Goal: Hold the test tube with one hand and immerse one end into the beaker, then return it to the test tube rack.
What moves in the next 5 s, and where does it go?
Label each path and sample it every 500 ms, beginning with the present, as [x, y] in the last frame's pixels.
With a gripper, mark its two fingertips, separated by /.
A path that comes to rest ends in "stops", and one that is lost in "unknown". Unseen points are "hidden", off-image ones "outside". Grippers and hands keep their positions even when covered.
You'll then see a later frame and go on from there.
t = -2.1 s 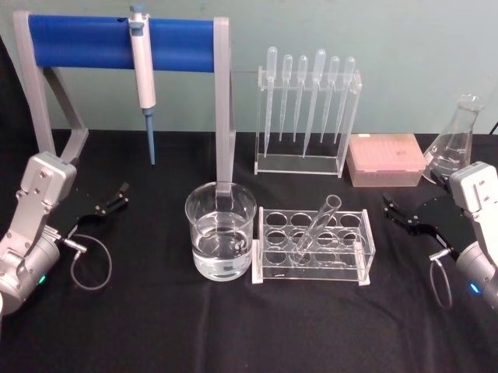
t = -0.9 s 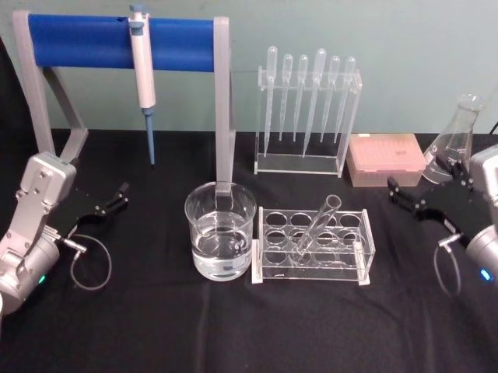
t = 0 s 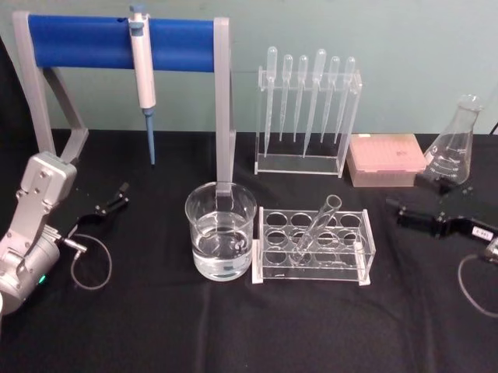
glass test tube: [315, 230] [315, 230] [315, 230] [315, 230] [315, 230] [315, 230] [316, 229] [317, 219] [319, 207] [318, 191] [322, 175]
robot's right gripper: [388, 209]/[417, 183] [360, 229]/[382, 196] [342, 244]/[358, 205] [320, 235]/[336, 195] [305, 232]/[323, 193] [307, 228]/[321, 195] [311, 218]/[318, 204] [313, 214]/[318, 204] [315, 193]/[319, 182] [309, 173]/[312, 162] [312, 157]/[315, 145]

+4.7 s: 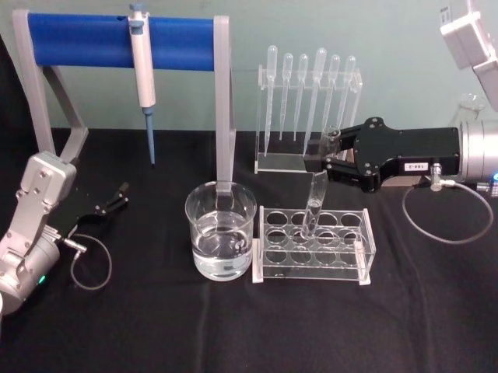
glass test tube: [320, 183] [323, 170] stops
robot's right gripper: [310, 167]/[312, 155] [313, 152]/[316, 140] stops

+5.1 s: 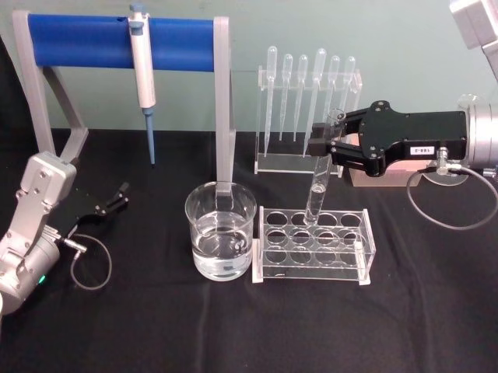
glass test tube: [324, 169] [317, 163] [311, 158] [285, 142] [253, 142] [237, 163] [229, 194] [227, 210] [227, 213] stops
robot's right gripper: [314, 150]/[317, 138] [314, 150]/[317, 138] [311, 145]/[314, 133] [274, 120]/[277, 107] [238, 120]/[240, 108] [224, 150]/[226, 137] [217, 185]/[219, 173] [216, 202]/[218, 190] [216, 207]/[219, 195] stops

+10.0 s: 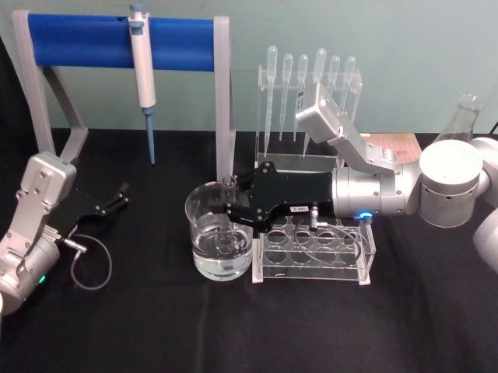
glass test tube: [226, 216] [226, 216] [226, 216] [226, 216] [226, 216] [226, 216] [226, 200] [241, 173] [279, 166] [309, 177] [323, 197]
robot's right gripper: [215, 209]/[218, 196] [215, 209]/[218, 196] [215, 209]/[218, 196] [215, 209]/[218, 196] [215, 209]/[218, 196] [215, 209]/[218, 196] [213, 197]/[216, 184] [220, 144]/[223, 130] [262, 132]/[266, 116] [304, 173]/[308, 157] [312, 189]/[317, 175]

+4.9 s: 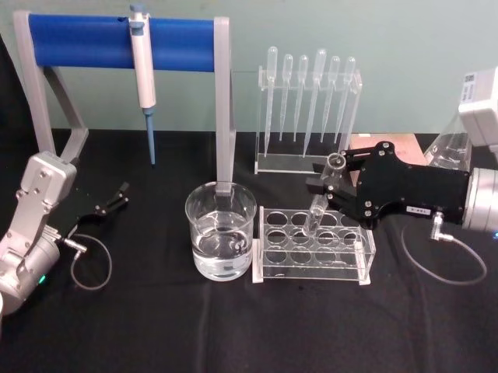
glass test tube: [323, 195] [322, 204] [323, 209] [320, 218] [317, 227] [315, 233] stops
robot's right gripper: [312, 187]/[317, 172] [312, 195]/[317, 181] [316, 197]/[321, 184] [314, 210]/[320, 198] [310, 221]/[315, 208] [311, 226]/[316, 214] [308, 230]/[317, 209] [315, 195]/[341, 150] [375, 144]/[423, 116] [399, 173]/[452, 161] [396, 183]/[448, 171]

